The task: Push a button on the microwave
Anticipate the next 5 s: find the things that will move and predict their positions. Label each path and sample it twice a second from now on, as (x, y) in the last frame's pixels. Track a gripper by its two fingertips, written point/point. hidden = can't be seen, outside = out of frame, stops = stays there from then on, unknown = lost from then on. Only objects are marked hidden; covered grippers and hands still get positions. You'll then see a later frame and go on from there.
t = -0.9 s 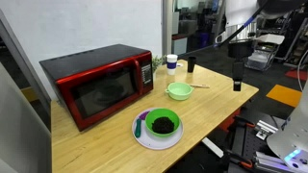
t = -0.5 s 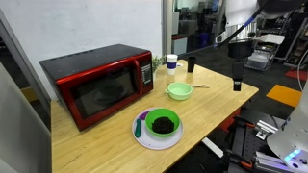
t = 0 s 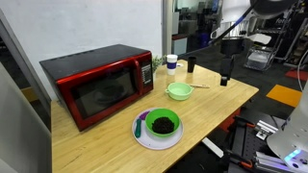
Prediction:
gripper: (226, 79)/(223, 84) (200, 65)/(194, 68) (181, 63)/(174, 68) (177, 73)/(171, 79) (170, 77)/(167, 81) (165, 81)/(165, 81) (162, 80)/(162, 80) (162, 80)/(162, 80) (163, 79)/(163, 79) (160, 81)/(159, 81) (155, 81)/(155, 81)

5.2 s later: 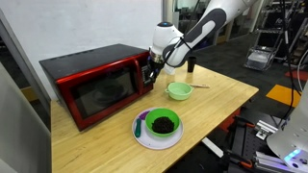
gripper: (153, 82)/(153, 82) (151, 80)/(151, 80) (151, 80)/(151, 80) (151, 80)/(151, 80) (151, 80)/(151, 80) (151, 81)/(151, 81) (160, 85)/(160, 86) (170, 83)/(170, 83) (182, 85)/(182, 85) (185, 86)/(185, 86) unknown

